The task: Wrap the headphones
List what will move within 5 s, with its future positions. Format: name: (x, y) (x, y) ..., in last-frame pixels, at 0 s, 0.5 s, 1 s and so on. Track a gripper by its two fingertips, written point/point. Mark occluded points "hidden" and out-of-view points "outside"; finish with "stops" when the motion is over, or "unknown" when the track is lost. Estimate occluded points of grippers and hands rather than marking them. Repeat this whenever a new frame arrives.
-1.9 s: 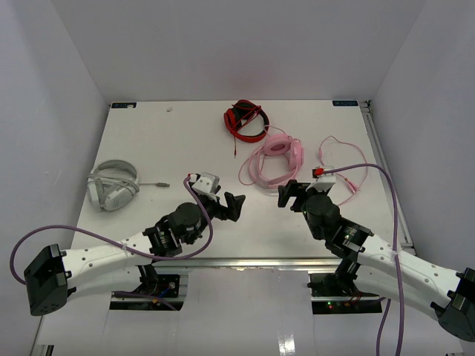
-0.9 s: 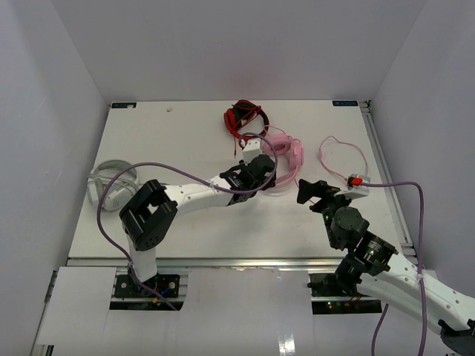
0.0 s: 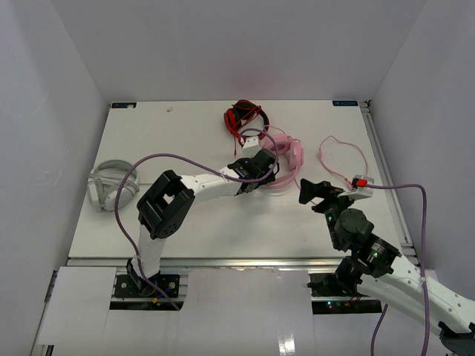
pink wired headphones: (278, 161) (279, 161) (279, 162) (257, 156) (250, 167) (243, 164) (253, 178) (253, 189) (247, 191) stops
robot's left gripper: (254, 177)/(269, 174) (257, 177)/(265, 175) (256, 173)/(256, 173) (233, 141)/(233, 141) (228, 150)/(228, 150) (219, 147)/(219, 147) (230, 154)/(230, 154) (232, 172)/(232, 172) (219, 180)/(224, 181) (204, 186)/(220, 189) (209, 190)/(222, 192)
robot's right gripper: (303, 179)/(325, 184) (302, 179)/(325, 184) (302, 180)/(325, 184) (301, 181)/(324, 185) (302, 181)/(324, 185) (292, 184)/(314, 183) (294, 184)/(316, 183) stops

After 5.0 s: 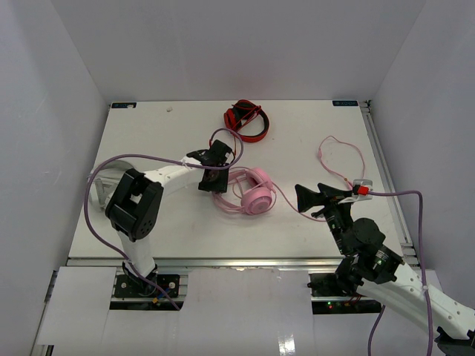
pink wired headphones: (246, 191) (246, 191) (243, 191) (229, 159) (217, 147) (214, 142) (215, 140) (213, 143) (215, 155) (197, 157) (205, 157)
robot's left gripper: (209, 190)/(222, 192) (211, 194)/(219, 194) (209, 187)/(213, 187) (183, 149)/(187, 149) (167, 135)/(172, 135) (169, 131)/(173, 131) (170, 131)/(174, 130) (168, 135)/(171, 135) (171, 141)/(175, 140) (151, 141)/(155, 140) (173, 148)/(177, 148)
robot's right gripper: (297, 185)/(318, 183) (297, 184)/(318, 183) (289, 187)/(310, 184) (267, 201)/(283, 186) (242, 205)/(254, 184) (229, 210)/(235, 191) (225, 215)/(229, 200) (223, 226)/(227, 214) (229, 218)/(229, 218) (270, 134)/(270, 134) (253, 164)/(253, 164)

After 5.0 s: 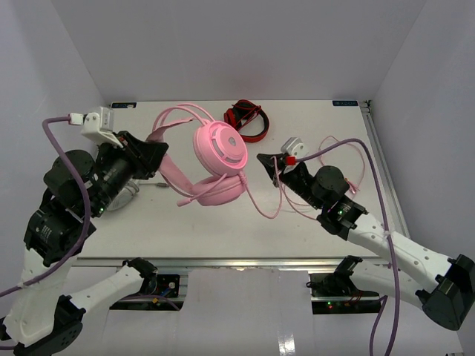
pink wired headphones: (205, 157) (229, 225) (237, 234) (239, 213) (221, 194) (214, 186) (212, 177) (207, 170) (202, 167) (198, 163) (199, 161)
robot's left gripper: (165, 143)/(168, 143) (207, 193)/(209, 195) (215, 207)/(217, 209) (210, 199)/(213, 200) (182, 190)/(185, 190) (172, 185)/(176, 185) (174, 185)/(178, 184) (167, 182)/(171, 180) (159, 183)/(162, 181) (161, 185)/(164, 183) (163, 184)/(165, 181)
robot's right gripper: (257, 155)/(257, 155) (245, 172)/(245, 172) (240, 152)/(240, 152) (237, 144)/(237, 144) (235, 166)/(235, 166) (217, 189)/(217, 189) (211, 210)/(211, 209) (205, 219)/(205, 219) (214, 220)/(214, 220) (221, 213)/(221, 212) (219, 214)/(220, 213)

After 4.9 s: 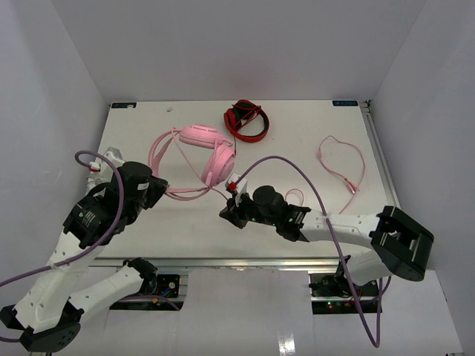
pink wired headphones: (198, 159) (200, 164) (220, 187) (238, 195) (245, 196) (251, 200) (242, 200) (233, 197) (229, 184) (223, 175) (220, 176)
robot's left gripper: (163, 184)/(165, 181) (166, 186)/(169, 183) (170, 186)/(173, 184) (199, 195)/(202, 196) (204, 189)/(208, 190) (215, 195)/(218, 196) (201, 188)/(205, 189) (191, 187)/(194, 188) (189, 180)/(193, 180) (182, 174)/(185, 174) (181, 175)/(184, 174)
robot's right gripper: (219, 214)/(220, 213) (223, 209)/(223, 209) (238, 198)/(238, 198) (249, 157)/(249, 157) (253, 147)/(253, 147) (259, 150)/(259, 150) (257, 155)/(257, 155) (246, 173)/(246, 173) (241, 187)/(241, 187) (236, 195)/(237, 195) (225, 205)/(225, 205)

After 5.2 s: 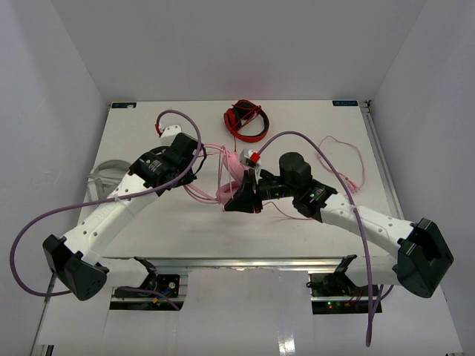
pink wired headphones: (219, 176) (220, 161) (215, 151) (211, 145) (212, 158) (223, 185) (225, 193) (231, 214) (234, 210) (233, 205) (228, 201)
robot's left gripper: (180, 176)/(184, 175) (181, 171)/(184, 169) (176, 167)/(180, 165) (172, 165)/(175, 163) (173, 174)/(176, 173) (183, 190)/(186, 189) (187, 197)/(190, 196) (196, 205)/(199, 205) (198, 203)/(201, 204) (196, 197)/(199, 198) (188, 191)/(191, 192)
robot's right gripper: (224, 208)/(224, 208) (226, 219)/(226, 218) (226, 217)/(226, 216) (229, 217)/(229, 217) (231, 198)/(231, 198) (230, 195)/(232, 193) (232, 195)/(235, 192) (243, 182)/(246, 180) (246, 155)/(246, 155) (256, 154)/(256, 154) (244, 167)/(244, 167)

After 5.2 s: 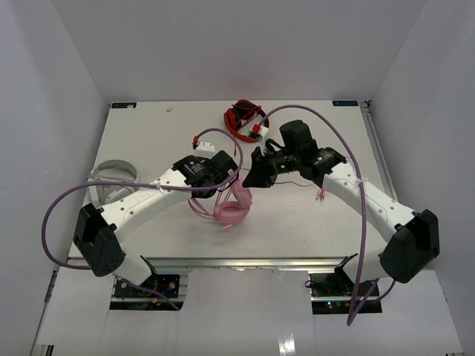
pink wired headphones: (225, 199) (218, 189) (217, 169) (211, 158) (205, 154) (201, 155) (208, 168) (227, 185) (240, 199) (244, 212) (246, 217)
robot's left gripper: (185, 188)/(189, 189) (178, 184)/(182, 184) (174, 174)/(178, 173) (173, 174)/(176, 172) (168, 176)/(171, 174) (162, 178)/(165, 176) (166, 181)/(169, 179) (190, 192)/(193, 192) (199, 193)/(202, 194) (206, 201)/(209, 203) (206, 206)/(209, 207)
robot's right gripper: (242, 184)/(242, 184) (238, 205)/(238, 205) (226, 222)/(227, 221) (225, 225)/(225, 225) (223, 225)/(223, 224) (223, 223)/(223, 222) (228, 213)/(228, 213) (239, 190)/(239, 190) (249, 166)/(250, 166) (257, 157)/(259, 156) (260, 140)/(260, 139)

